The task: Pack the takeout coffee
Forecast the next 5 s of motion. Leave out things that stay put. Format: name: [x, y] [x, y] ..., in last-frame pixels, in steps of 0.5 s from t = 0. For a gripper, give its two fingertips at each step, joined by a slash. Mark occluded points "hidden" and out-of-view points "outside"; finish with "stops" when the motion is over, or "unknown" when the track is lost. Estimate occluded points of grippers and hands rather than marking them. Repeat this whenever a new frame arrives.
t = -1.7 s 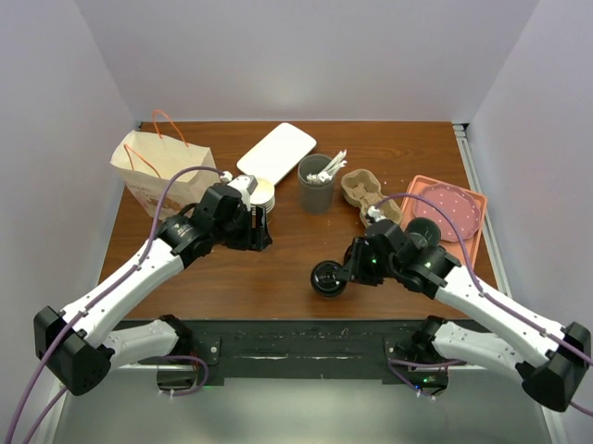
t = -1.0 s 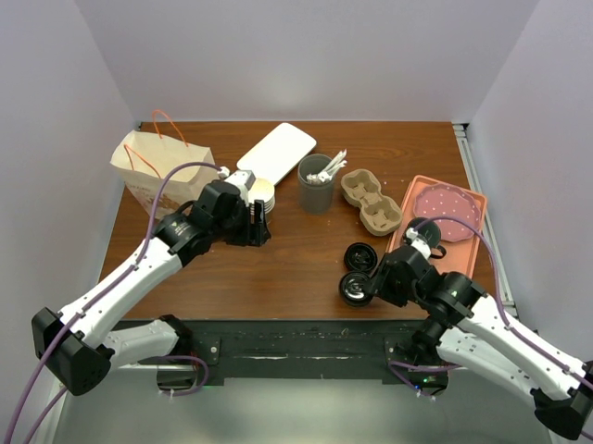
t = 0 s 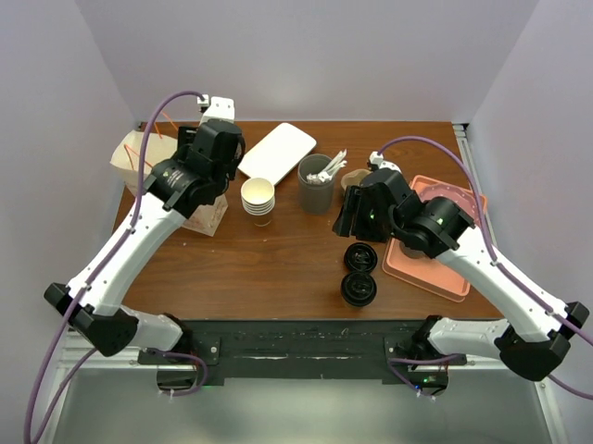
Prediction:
paper bag with orange handles: [170, 183] [170, 183] [171, 182] [184, 205] [210, 240] [232, 250] [243, 244] stops
robot's left gripper: [188, 155]/[217, 159] [195, 163]/[217, 169] [200, 175]/[201, 175] [203, 205]/[203, 205] [240, 236]/[240, 236] [265, 232]/[265, 232] [277, 221]/[286, 220] [264, 160]/[293, 162] [182, 178]/[219, 175] [183, 210]/[213, 209] [186, 215]/[214, 215]
robot's right gripper: [335, 227]/[356, 230] [335, 225]/[356, 225] [335, 226]/[356, 225] [326, 223]/[347, 222] [329, 218]/[350, 215] [329, 214]/[349, 212] [327, 220]/[347, 220] [326, 205]/[347, 206] [359, 158]/[379, 165] [383, 175]/[398, 187] [379, 184]/[390, 199]

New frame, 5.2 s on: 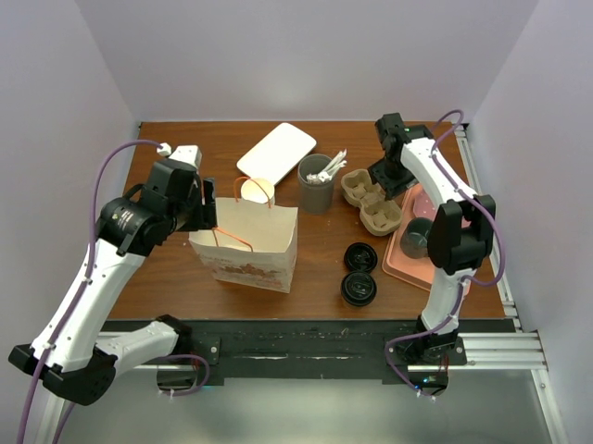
robot's right gripper: [376, 185]/[387, 199] [371, 191]/[383, 205] [369, 192]/[379, 204] [370, 194]/[377, 204] [371, 192]/[378, 201] [372, 194]/[379, 203] [371, 193]/[379, 202] [371, 194]/[380, 201] [365, 188]/[381, 189] [369, 193]/[383, 189] [365, 197]/[379, 193]

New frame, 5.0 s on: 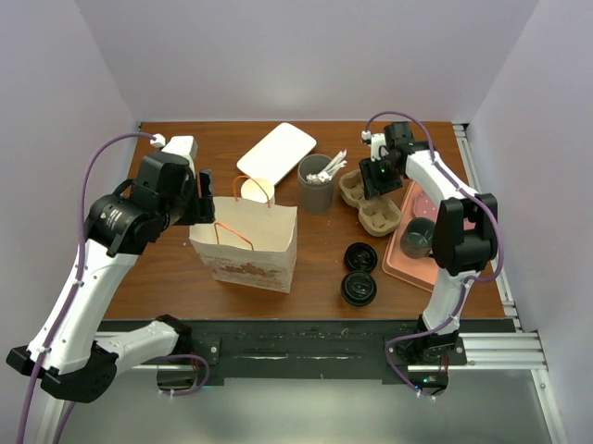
cardboard cup carrier: [370, 201] [369, 201] [369, 202] [369, 202] [371, 199] [376, 186] [349, 147] [294, 161] [249, 172] [241, 195] [246, 214]
robot's left gripper: [184, 207]/[212, 207] [184, 207]/[212, 207] [184, 207]/[211, 208] [183, 208]/[211, 208] [182, 207]/[210, 208] [181, 205]/[210, 205] [176, 210]/[204, 209] [174, 213]/[201, 208] [176, 224]/[200, 218] [178, 226]/[197, 220] [166, 217]/[184, 210]
robot's right gripper: [365, 197]/[379, 193] [364, 193]/[378, 189] [360, 201]/[373, 196] [363, 202]/[375, 198] [365, 198]/[374, 195] [371, 187]/[380, 184] [349, 147]/[359, 143] [291, 162]/[301, 154] [248, 177]/[255, 166] [240, 200]/[245, 190] [245, 221]/[249, 210]

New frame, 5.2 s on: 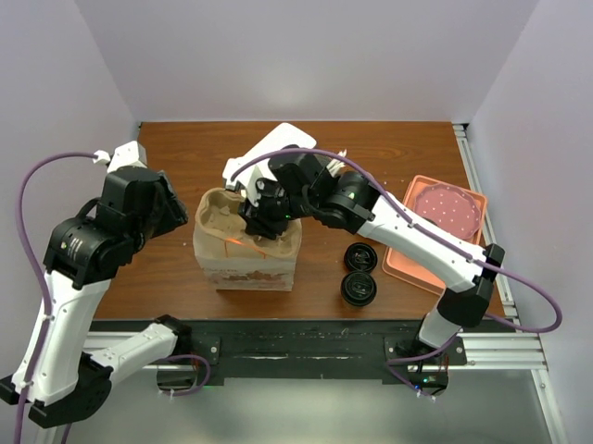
paper bag with orange handles: [247, 249] [247, 251] [246, 253] [240, 254] [236, 255] [237, 257] [238, 259] [239, 260] [240, 261] [242, 262] [245, 263]
cardboard cup carrier: [248, 223] [247, 228] [244, 231] [237, 231] [231, 229] [232, 232] [233, 234] [236, 240] [238, 245] [241, 249] [245, 255]
robot's left gripper: [164, 214]/[183, 207] [174, 218]/[193, 212] [177, 208]/[197, 201] [176, 187]/[197, 179] [176, 184]/[197, 177] [174, 184]/[195, 176] [173, 184]/[194, 176] [171, 184]/[193, 177] [172, 188]/[194, 181] [174, 189]/[195, 182] [172, 200]/[194, 193]
robot's right gripper: [248, 228]/[252, 217] [249, 235]/[252, 223] [244, 236]/[247, 224] [238, 234]/[240, 222] [228, 236]/[229, 223] [228, 237]/[228, 224] [225, 230]/[226, 217] [227, 234]/[227, 221] [236, 246]/[235, 233] [240, 249]/[239, 237] [246, 256]/[245, 245]

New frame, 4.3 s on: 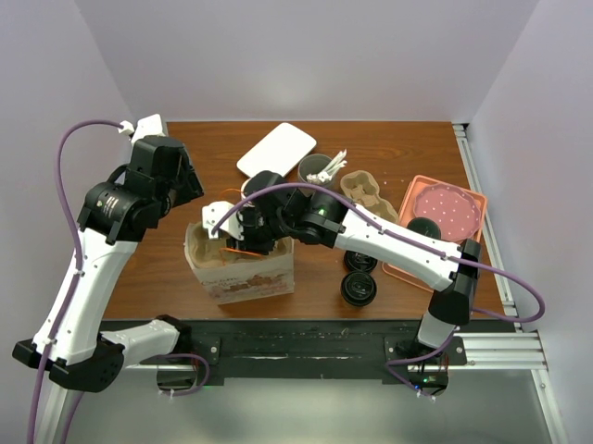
paper bag with orange handles: [241, 262] [244, 263] [247, 263] [249, 264] [248, 263] [249, 261] [260, 254] [272, 247] [273, 243] stops
cardboard cup carrier: [239, 247] [243, 252] [247, 257] [251, 262] [251, 269] [252, 269] [263, 265] [275, 260] [276, 257] stops
robot's left gripper: [173, 189]/[195, 182] [174, 197]/[195, 191] [171, 200]/[193, 193] [169, 205]/[194, 197] [167, 211]/[196, 199] [192, 236]/[212, 230] [207, 229]/[214, 227] [209, 218]/[227, 215] [222, 222]/[231, 221] [224, 209]/[224, 209] [228, 215]/[228, 215]
robot's right gripper: [240, 249]/[239, 236] [243, 253]/[242, 241] [249, 258]/[248, 247] [251, 266]/[250, 241] [241, 241]/[250, 213] [274, 209]/[299, 197] [303, 217]/[305, 216] [318, 215]/[319, 215] [311, 213]/[325, 211] [359, 210]/[378, 212] [357, 263]/[384, 264]

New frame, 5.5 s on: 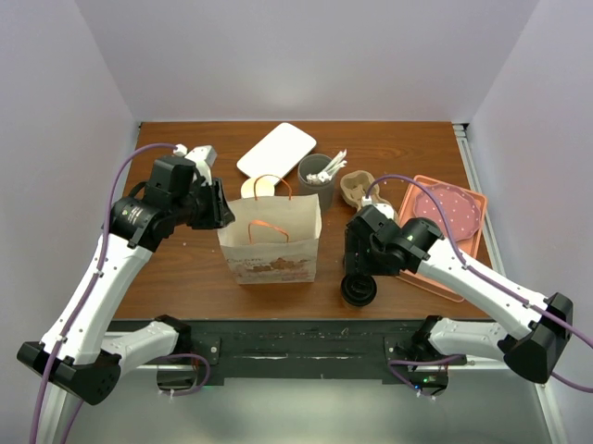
paper bag with orange handles: [271, 240] [271, 240] [271, 240] [271, 240] [271, 240] [271, 240] [273, 240] [278, 240] [278, 242] [275, 249] [268, 257]
coffee cup with black lid: [359, 290] [359, 290] [359, 290] [359, 290] [357, 285] [357, 265] [346, 216] [330, 206] [313, 218] hidden hidden
cardboard cup carrier: hidden hidden hidden hidden hidden hidden hidden [279, 250] [279, 252] [278, 257] [274, 264]
robot's left gripper: [223, 217]/[233, 217] [214, 219]/[232, 218] [209, 221]/[231, 220] [207, 220]/[229, 219] [204, 222]/[225, 221] [202, 224]/[221, 223] [221, 219]/[223, 219] [233, 218]/[233, 218] [234, 218]/[234, 218] [229, 215]/[240, 217] [219, 220]/[236, 223]
robot's right gripper: [348, 270]/[376, 271] [348, 278]/[377, 278] [343, 284]/[372, 282] [343, 285]/[373, 282] [345, 286]/[371, 283] [343, 267]/[371, 263] [338, 202]/[368, 197] [334, 214]/[358, 196] [303, 224]/[322, 203] [286, 255]/[304, 229] [287, 280]/[302, 252]

